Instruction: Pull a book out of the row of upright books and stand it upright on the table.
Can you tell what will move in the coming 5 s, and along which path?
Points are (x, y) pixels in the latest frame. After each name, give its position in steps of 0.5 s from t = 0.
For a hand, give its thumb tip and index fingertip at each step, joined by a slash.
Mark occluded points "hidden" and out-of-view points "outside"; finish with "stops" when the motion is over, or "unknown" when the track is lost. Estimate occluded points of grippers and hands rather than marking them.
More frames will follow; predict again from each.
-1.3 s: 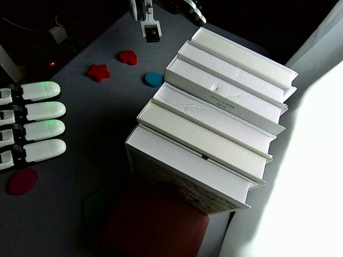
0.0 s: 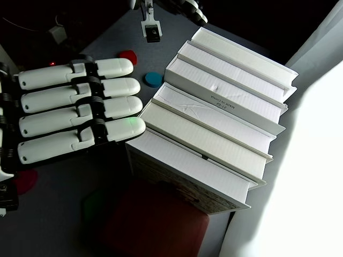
white book with dark blue cover: (203, 134) (199, 132) (195, 130) (187, 126) (163, 112) (138, 99) (138, 99) (139, 99) (143, 99) (138, 103) (121, 90)
white book with brown picture cover: (185, 174) (185, 174) (185, 174) (185, 174) (185, 174) (185, 174) (185, 174) (185, 174) (186, 174) (183, 178) (180, 183)
cream book: (196, 152) (196, 152) (196, 152) (196, 152) (196, 152) (196, 152) (196, 152) (196, 152) (196, 151) (194, 156) (191, 161)
left robot hand: (62, 155)/(145, 126) (79, 143)/(160, 114) (96, 130)/(174, 102) (104, 119)/(178, 90) (75, 113)/(142, 82) (46, 106)/(105, 74) (63, 103)/(122, 58) (79, 103)/(140, 44) (95, 99)/(149, 41) (99, 102)/(134, 56) (79, 92)/(111, 43)
right robot hand: (132, 9)/(205, 24) (132, 10)/(204, 25) (132, 11)/(203, 26) (132, 11)/(202, 27) (132, 10)/(202, 26) (132, 8)/(202, 26) (132, 10)/(202, 27) (133, 11)/(201, 29) stops

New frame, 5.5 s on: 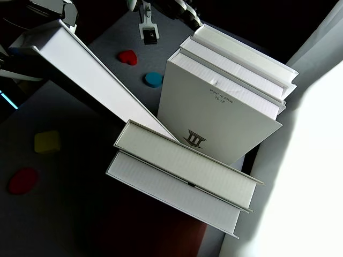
white book with dark blue cover: (96, 85) (86, 81) (76, 77) (71, 76) (68, 76) (72, 74) (72, 76) (73, 84) (93, 89) (105, 84) (106, 83)
left robot hand: (43, 77)/(71, 32) (35, 68)/(59, 29) (27, 60)/(47, 26) (28, 60)/(52, 30) (32, 62)/(61, 35) (33, 55)/(65, 28) (32, 55)/(64, 31) (39, 67)/(75, 51) (63, 71)/(107, 62) (65, 69)/(125, 53) (47, 61)/(135, 34)
right robot hand: (132, 11)/(199, 29) (130, 9)/(201, 28) (128, 6)/(203, 27) (131, 11)/(205, 28) (136, 17)/(206, 29) (137, 18)/(207, 30) (137, 18)/(205, 30) (137, 19)/(202, 30) (135, 21)/(199, 33) (134, 22)/(195, 34) (136, 17)/(204, 29)

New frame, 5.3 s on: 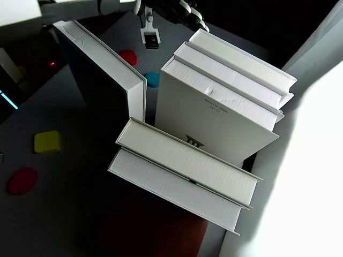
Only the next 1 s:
left robot hand: (40, 29)/(135, 13) (38, 126)/(129, 72) (0, 214)/(40, 178)
right robot hand: (137, 15)/(206, 32) (137, 12)/(204, 30) (139, 11)/(206, 21)

